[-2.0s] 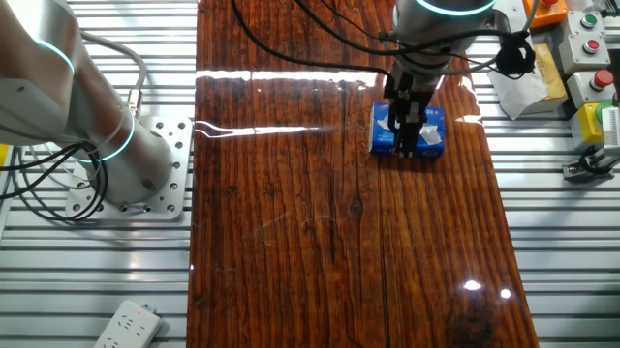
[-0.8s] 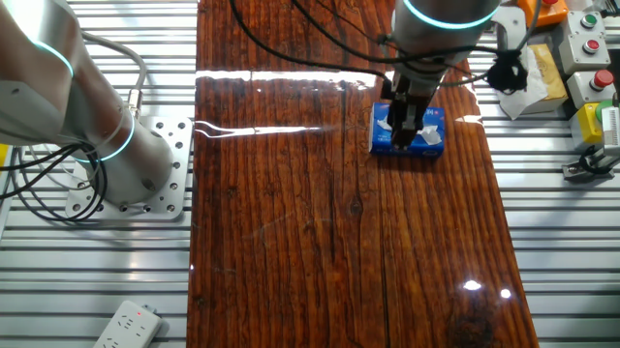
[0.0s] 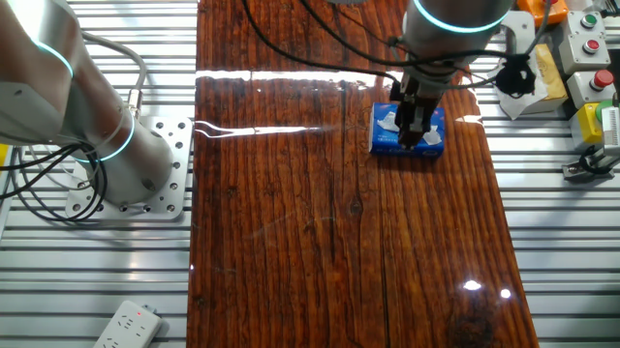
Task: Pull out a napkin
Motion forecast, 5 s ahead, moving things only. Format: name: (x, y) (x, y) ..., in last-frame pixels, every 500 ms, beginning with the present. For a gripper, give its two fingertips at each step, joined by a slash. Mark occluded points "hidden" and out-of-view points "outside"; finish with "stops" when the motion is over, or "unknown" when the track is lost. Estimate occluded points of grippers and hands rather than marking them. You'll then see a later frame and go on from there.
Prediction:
gripper: (406, 112)/(404, 142) (413, 123)/(412, 144) (421, 128)/(421, 149) (430, 126)/(430, 147) (445, 117)/(445, 137) (441, 112)/(439, 132) (435, 109)/(432, 128) (431, 109)/(428, 127) (428, 111)/(425, 129) (427, 106)/(423, 133) (425, 108)/(421, 135)

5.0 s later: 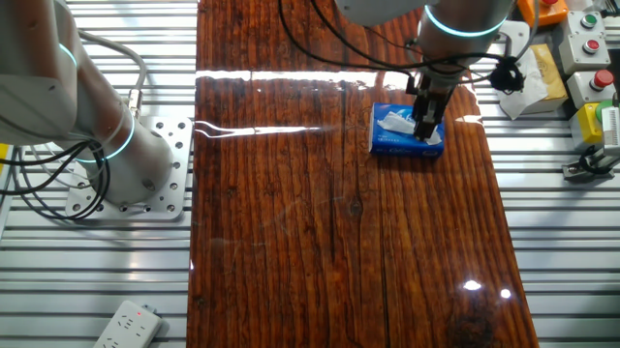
gripper: (425, 108)/(421, 135) (421, 110)/(417, 136) (420, 111)/(416, 138) (420, 113)/(416, 136) (420, 113)/(416, 136) (420, 113)/(416, 136) (420, 113)/(416, 136) (418, 106)/(415, 125) (403, 93)/(399, 121) (413, 98)/(409, 126) (430, 105)/(427, 125)

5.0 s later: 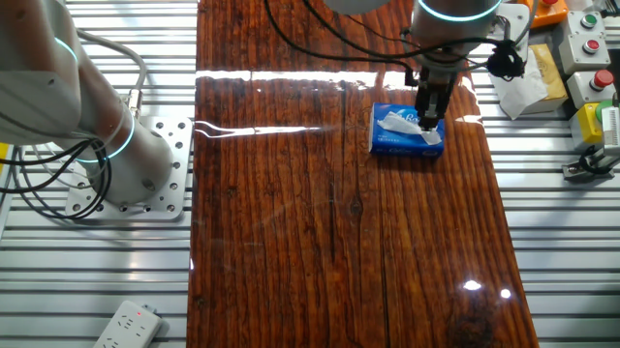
gripper: (430, 105)/(427, 125) (439, 110)/(437, 129) (438, 112)/(436, 131) (437, 108)/(435, 126) (441, 113)/(438, 131) (437, 120)/(435, 133) (436, 121)/(434, 130) stops

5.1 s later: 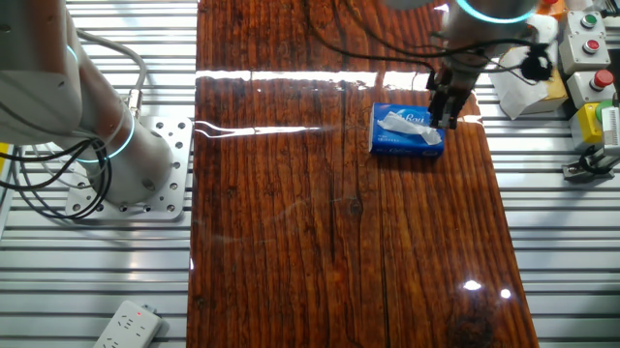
gripper: (434, 126)/(434, 126) (436, 123)/(436, 129) (435, 125)/(435, 127) (436, 126)/(436, 126) (434, 126)/(434, 126) (435, 126)/(435, 126) (435, 126)/(435, 129) (436, 125)/(435, 134) stops

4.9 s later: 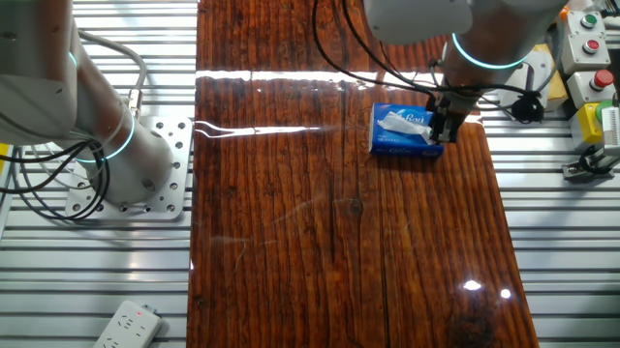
white napkin: (408, 127) (408, 127) (408, 127) (408, 127) (407, 126) (406, 124) (406, 121) (410, 117) (414, 116) (422, 115) (430, 116)
gripper: (437, 129)/(435, 138) (436, 130)/(434, 139) (436, 130)/(434, 139) (436, 131)/(434, 140) (436, 131)/(434, 139) (436, 135)/(436, 135) (439, 129)/(439, 129) (444, 119)/(444, 119) (449, 111)/(449, 111) (466, 102)/(466, 102) (479, 95)/(479, 95)

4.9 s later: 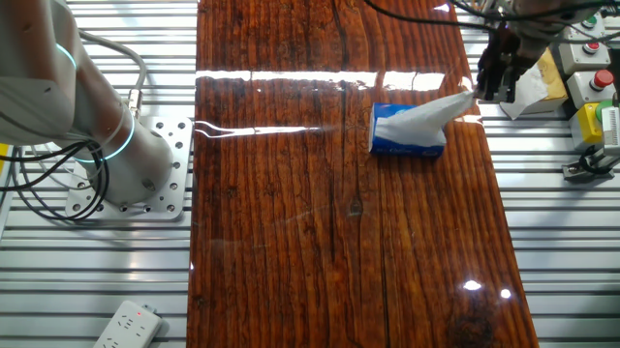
white napkin: (428, 116) (436, 117) (448, 117) (458, 103) (463, 93) (461, 88) stops
gripper: (479, 96)/(479, 96) (481, 91)/(481, 91) (488, 83)/(488, 83) (498, 68)/(498, 68) (497, 62)/(497, 62) (493, 55)/(493, 55) (492, 49)/(492, 49) (489, 50)/(489, 50) (484, 57)/(484, 57) stops

